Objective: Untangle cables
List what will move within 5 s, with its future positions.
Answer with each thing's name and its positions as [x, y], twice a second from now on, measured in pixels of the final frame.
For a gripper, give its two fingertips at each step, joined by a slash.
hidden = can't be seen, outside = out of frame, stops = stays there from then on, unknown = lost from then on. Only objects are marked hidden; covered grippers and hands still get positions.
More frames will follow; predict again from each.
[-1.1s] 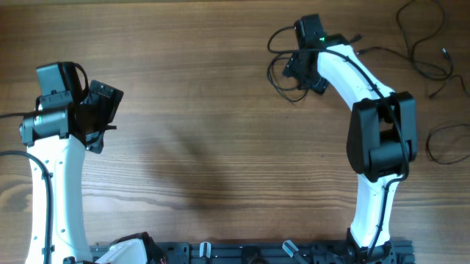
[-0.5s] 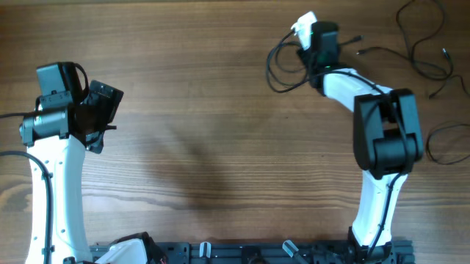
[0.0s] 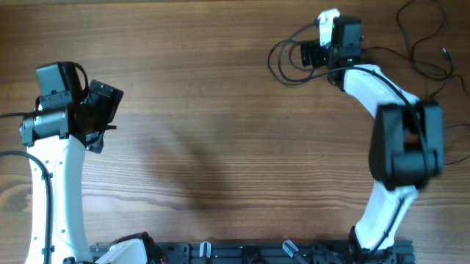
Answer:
robot's right gripper: [304, 45]/[336, 36] [340, 45]/[386, 47] [334, 93]/[376, 98] [368, 115]/[416, 118] [367, 144]/[409, 149] [369, 131]/[410, 134] [350, 129]/[387, 130] [342, 134]/[379, 135] [342, 134]/[380, 134] stops

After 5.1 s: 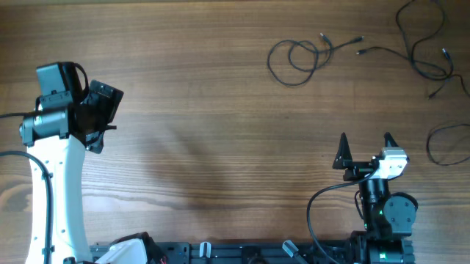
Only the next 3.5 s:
robot's left gripper: [101, 134]/[116, 97] [101, 133]/[116, 96] [128, 115]/[168, 112] [120, 172]/[163, 174] [130, 152]/[170, 161] [132, 137]/[168, 140] stops

